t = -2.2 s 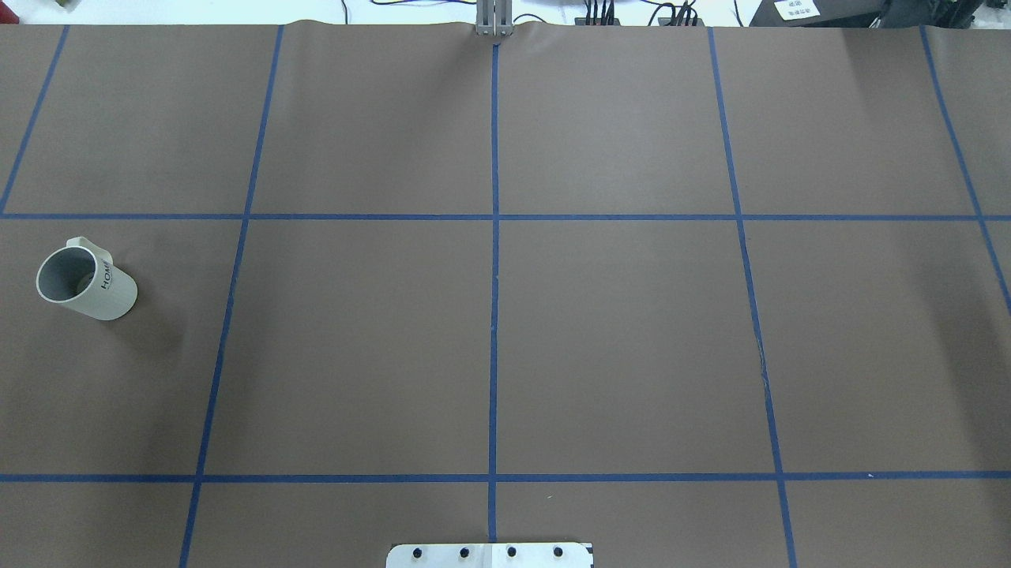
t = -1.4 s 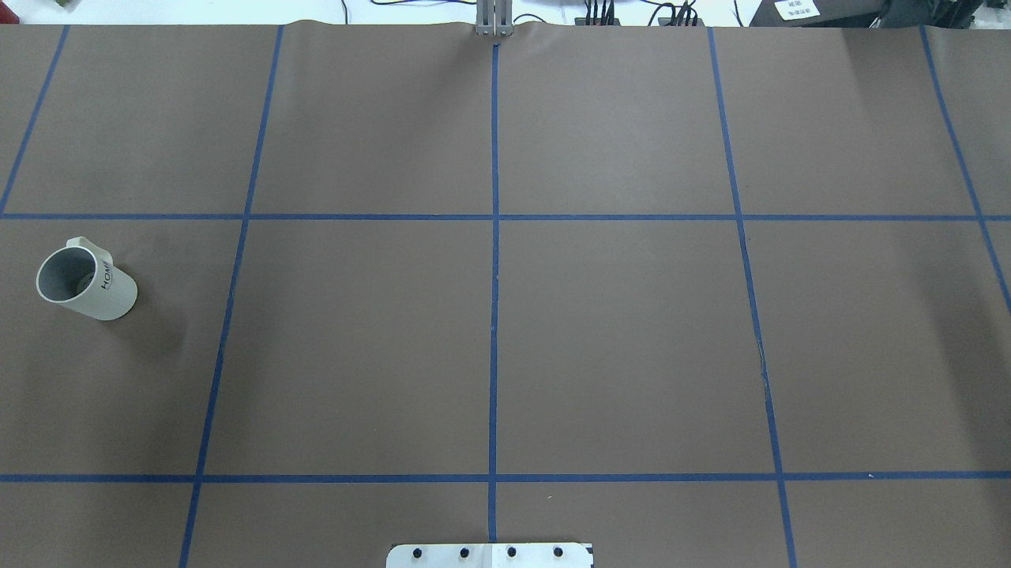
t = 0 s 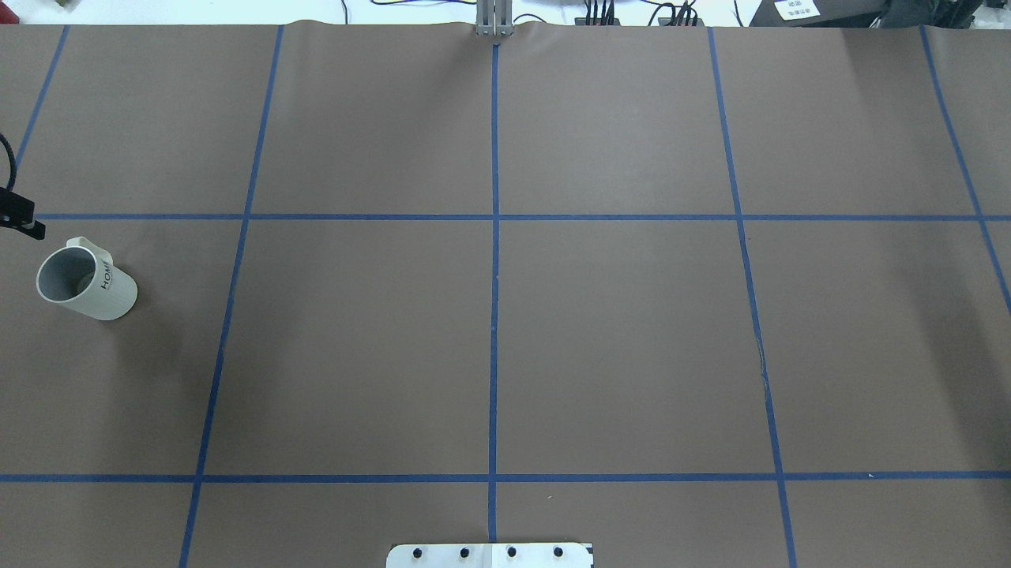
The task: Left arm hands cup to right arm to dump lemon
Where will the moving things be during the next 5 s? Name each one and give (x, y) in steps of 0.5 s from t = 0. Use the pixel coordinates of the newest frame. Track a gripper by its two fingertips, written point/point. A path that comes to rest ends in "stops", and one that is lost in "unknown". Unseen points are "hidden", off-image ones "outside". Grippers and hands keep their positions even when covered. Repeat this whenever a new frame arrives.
white mug: (87, 282) (87, 282) (87, 282) (87, 282) (99, 269) (127, 220) (196, 121) (305, 89) (397, 86) (473, 96) (511, 92)
robot's left gripper: outside/(41, 238) (8, 275)/(70, 268) (17, 286)/(77, 279) (30, 286)/(78, 281) (64, 283)/(67, 283) (90, 228)/(92, 227) (154, 128)/(158, 127) (262, 94)/(265, 93) (363, 93)/(366, 92) (442, 106)/(444, 105) (483, 105)/(485, 104)
robot's right gripper: outside outside outside outside outside outside (1009, 145)/outside (842, 131)/(900, 115) (756, 115)/(809, 89) (677, 130)/(730, 95) (600, 182)/(652, 143)

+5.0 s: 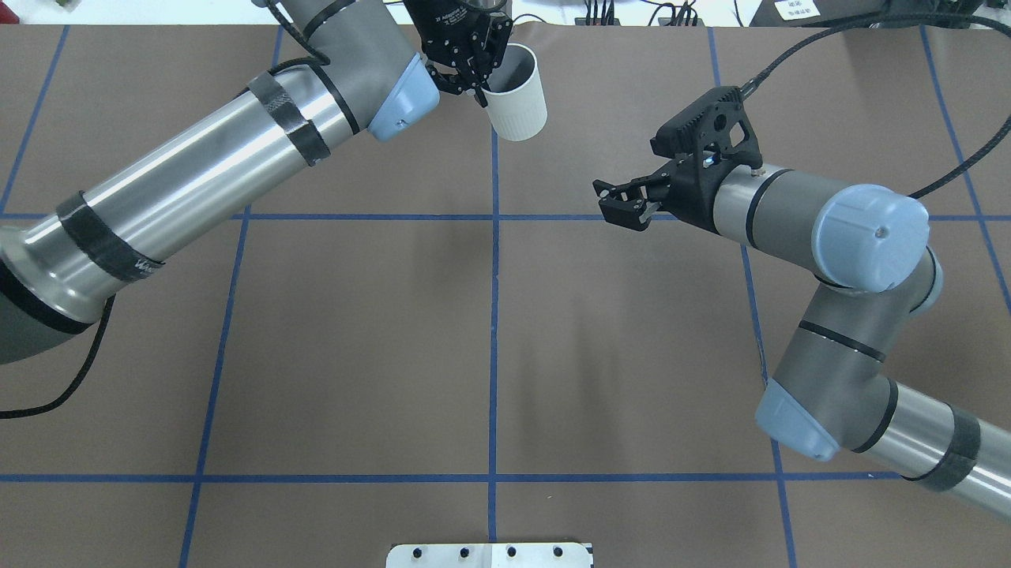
white mug: (513, 92) (536, 106) (536, 111) (505, 113) (497, 118) (522, 137) (528, 142) (530, 144) (531, 144) (533, 147) (540, 154)
robot's left gripper: (484, 105)/(487, 104) (510, 120)/(513, 118) (508, 122)/(510, 120) (472, 123)/(474, 121) (466, 130)/(468, 128) (488, 149)/(491, 147) (501, 155)/(504, 153) (501, 155)/(503, 154) (501, 156)/(504, 154) (502, 158)/(505, 157) (509, 164)/(512, 162)
robot's right gripper: (597, 184)/(649, 145) (568, 195)/(619, 156) (551, 202)/(603, 162) (526, 202)/(577, 161) (511, 198)/(564, 157) (510, 198)/(563, 157) (512, 199)/(564, 158) stops

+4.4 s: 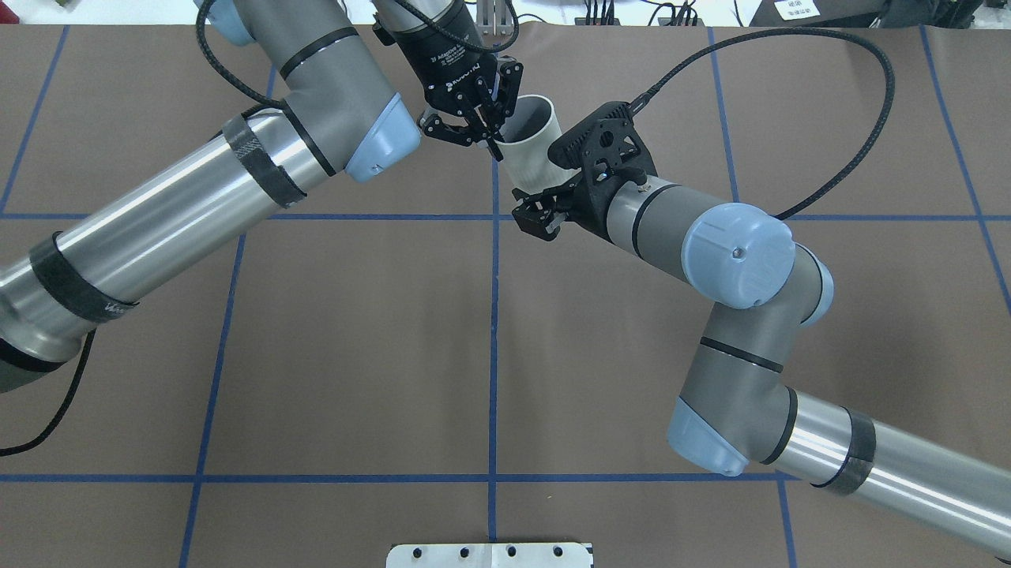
white mug: (531, 145) (538, 152) (545, 158) (547, 161) (547, 161) (543, 161) (559, 149) (580, 134) (713, 97) (937, 85) hidden
robot's left gripper: (501, 157)/(504, 156) (508, 161)/(510, 159) (517, 174)/(519, 173) (520, 179)/(523, 177) (521, 179)/(523, 177) (513, 183)/(531, 170) (485, 180)/(545, 140) (451, 133)/(511, 88) (406, 101)/(466, 56) (381, 89)/(440, 44) (379, 86)/(438, 42)
robot's right gripper: (516, 194)/(569, 154) (517, 194)/(570, 154) (518, 194)/(571, 155) (518, 195)/(569, 156) (517, 193)/(567, 156) (519, 190)/(566, 156) (522, 187)/(569, 153) (552, 161)/(601, 129) (679, 117)/(733, 94) (892, 101)/(958, 84) outside

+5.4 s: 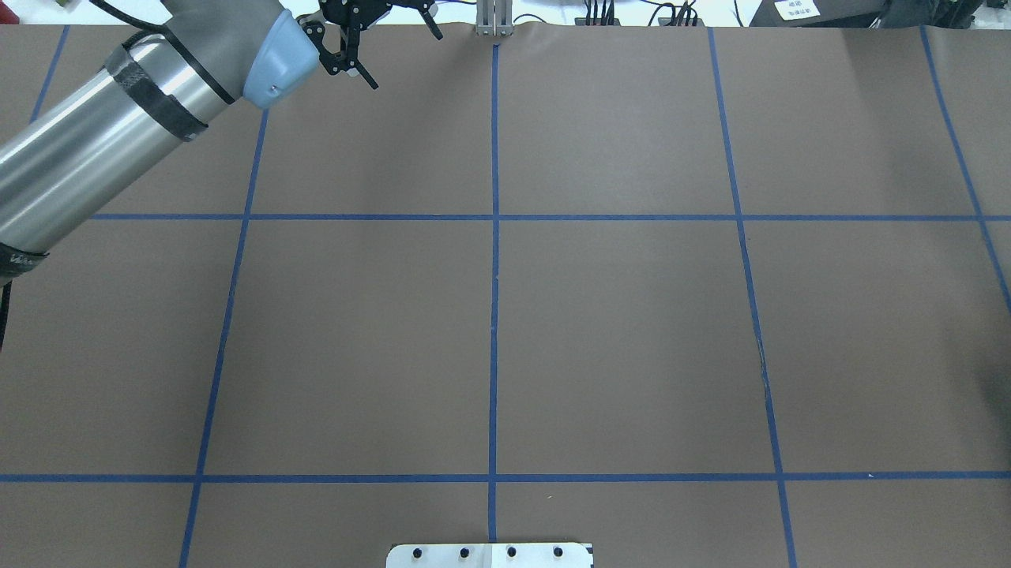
robot's left gripper: (378, 85)/(436, 41) (377, 85)/(436, 40) (378, 82)/(436, 38) (376, 78)/(435, 34) (374, 72)/(433, 30) (376, 69)/(435, 28) (378, 69)/(437, 29) (380, 63)/(440, 24) (382, 50)/(444, 12) stops

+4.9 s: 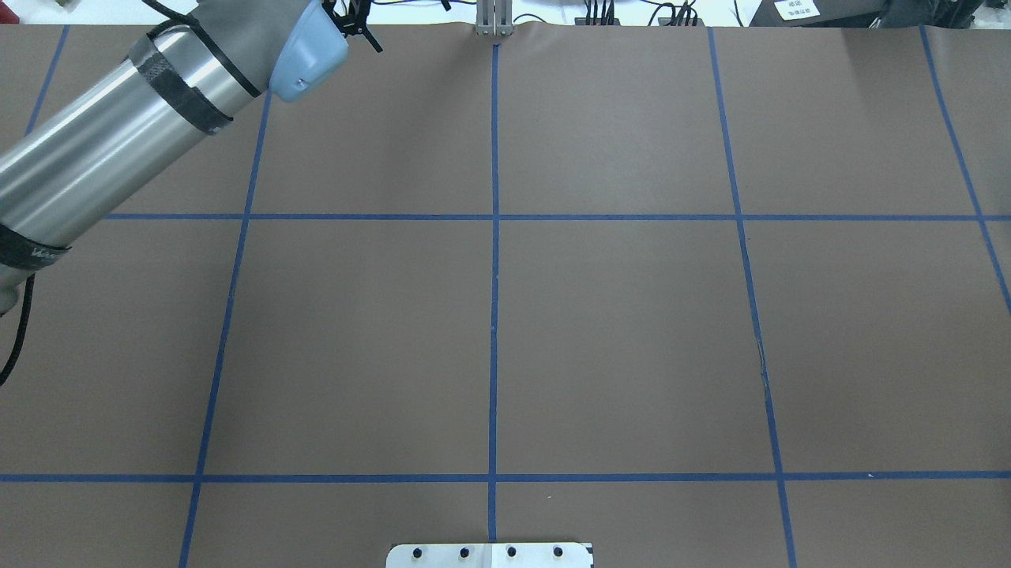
white mug: hidden hidden hidden hidden hidden hidden hidden hidden (986, 20) (834, 15) (691, 45)
robot's left gripper: (382, 48)/(443, 10) (384, 47)/(446, 10) (387, 49)/(449, 12) (393, 59)/(455, 23) (395, 65)/(457, 30) (398, 74)/(459, 40) (400, 82)/(461, 49) (400, 83)/(462, 50) (402, 82)/(463, 49) (406, 84)/(468, 50) (414, 90)/(476, 55)
robot's right gripper: outside outside outside outside outside outside outside outside outside (785, 9)/(839, 0) (652, 62)/(711, 47)

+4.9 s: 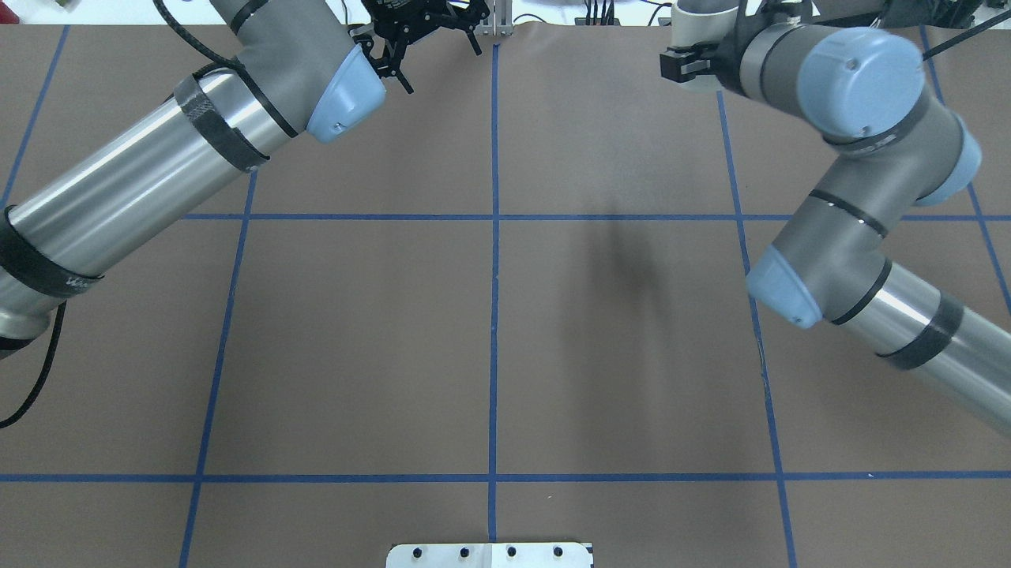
white mug: (705, 38) (639, 72) (575, 106) (540, 132) stops
robot's left gripper: (412, 89)/(474, 54) (426, 91)/(488, 55) (441, 103)/(505, 64) (450, 116)/(515, 76) (462, 129)/(528, 88) (475, 153)/(541, 114) (484, 157)/(533, 129) (493, 159)/(523, 142) (498, 158)/(520, 146) (502, 157)/(521, 147) (510, 153)/(515, 150)
robot's right gripper: (672, 53)/(729, 38) (594, 95)/(653, 76) (551, 127)/(610, 106) (517, 155)/(576, 133) stops

